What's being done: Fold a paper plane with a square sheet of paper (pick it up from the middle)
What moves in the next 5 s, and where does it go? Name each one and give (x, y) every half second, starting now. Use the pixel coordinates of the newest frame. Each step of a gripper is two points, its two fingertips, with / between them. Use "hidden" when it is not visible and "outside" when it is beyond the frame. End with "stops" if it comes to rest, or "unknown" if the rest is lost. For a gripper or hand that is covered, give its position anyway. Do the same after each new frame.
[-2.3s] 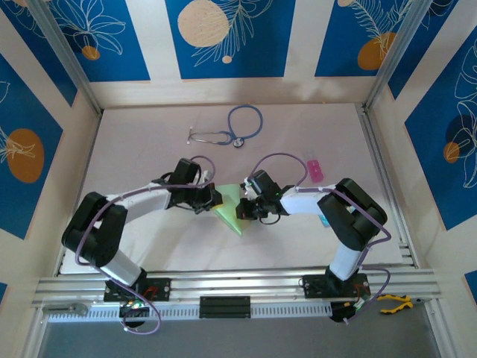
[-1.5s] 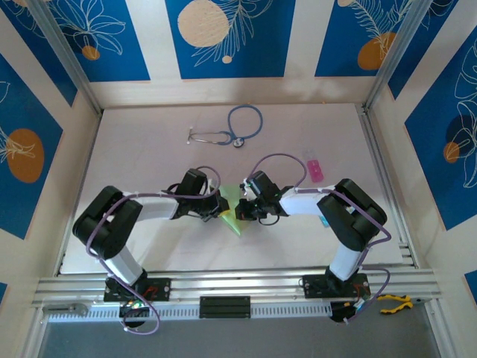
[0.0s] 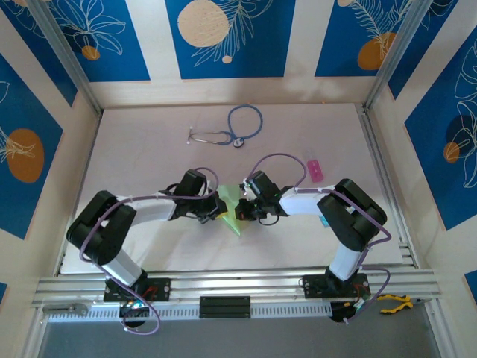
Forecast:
robot's right gripper: (238, 215)/(238, 215) (237, 216)/(237, 216) (238, 215)/(240, 215) (239, 209)/(241, 209) (227, 224)/(228, 224) (232, 229)/(232, 229) (236, 233)/(236, 233) (243, 234)/(243, 234) (230, 220)/(230, 220) (236, 225)/(236, 225) (236, 225)/(236, 225)

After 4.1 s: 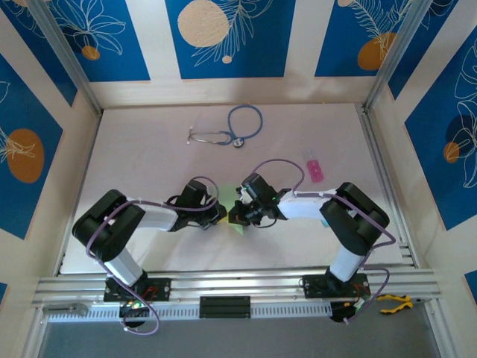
robot's left gripper: (227, 216)/(228, 216) (228, 215)/(228, 215) (230, 218)/(230, 218) (223, 214)/(224, 214) (214, 207)/(214, 207) (215, 200)/(215, 200) (225, 214)/(225, 214) (213, 207)/(214, 207) (217, 203)/(218, 202) (220, 214)/(220, 214) (220, 214)/(220, 214)
robot's right gripper: (230, 221)/(230, 221) (236, 225)/(236, 225) (236, 225)/(236, 225) (236, 225)/(236, 225) (236, 225)/(236, 225) (236, 225)/(236, 225) (236, 225)/(236, 225) (236, 225)/(236, 225) (237, 225)/(237, 225) (239, 225)/(239, 225) (227, 218)/(227, 218)

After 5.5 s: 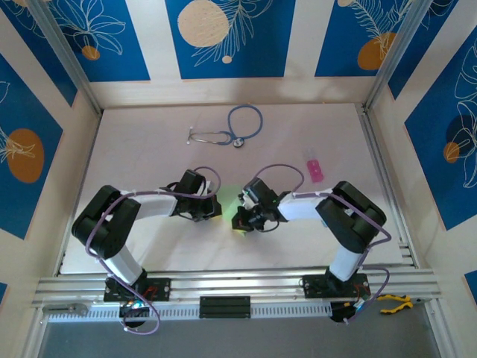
robot's left gripper: (220, 214)/(220, 214) (221, 214)/(221, 213) (223, 215)/(225, 215) (211, 204)/(215, 202) (207, 208)/(212, 205) (209, 207)/(213, 204) (209, 207)/(215, 203) (211, 207)/(217, 202) (214, 207)/(219, 202) stops
robot's right gripper: (234, 228)/(234, 228) (245, 237)/(245, 237) (256, 222)/(261, 224) (248, 206)/(256, 209) (243, 209)/(248, 211) (244, 210)/(245, 210) (241, 210)/(241, 210) (245, 209)/(245, 209) stops

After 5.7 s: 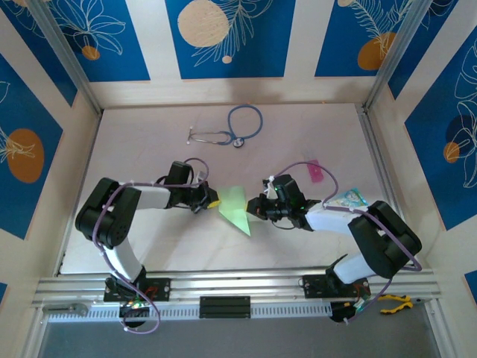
robot's right gripper: (247, 208)/(247, 208) (255, 205)/(259, 206) (254, 210)/(259, 211) (249, 206)/(255, 206) (264, 195)/(271, 196) (240, 218)/(250, 213) (232, 223)/(240, 215) (235, 221)/(242, 214) (237, 220)/(243, 215) (237, 218)/(241, 215) (238, 218)/(239, 217)

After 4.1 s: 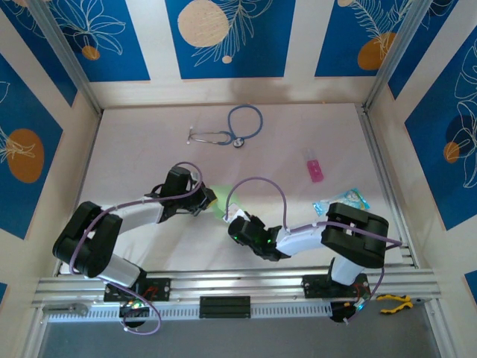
robot's left gripper: (217, 199)/(217, 199) (217, 199)/(217, 199) (213, 202)/(218, 196) (202, 199)/(210, 192) (203, 201)/(210, 194) (208, 201)/(213, 197) (216, 199)/(217, 198) stops
robot's right gripper: (237, 220)/(242, 215) (237, 218)/(240, 215) (237, 218)/(238, 217) (232, 218)/(233, 217) stops

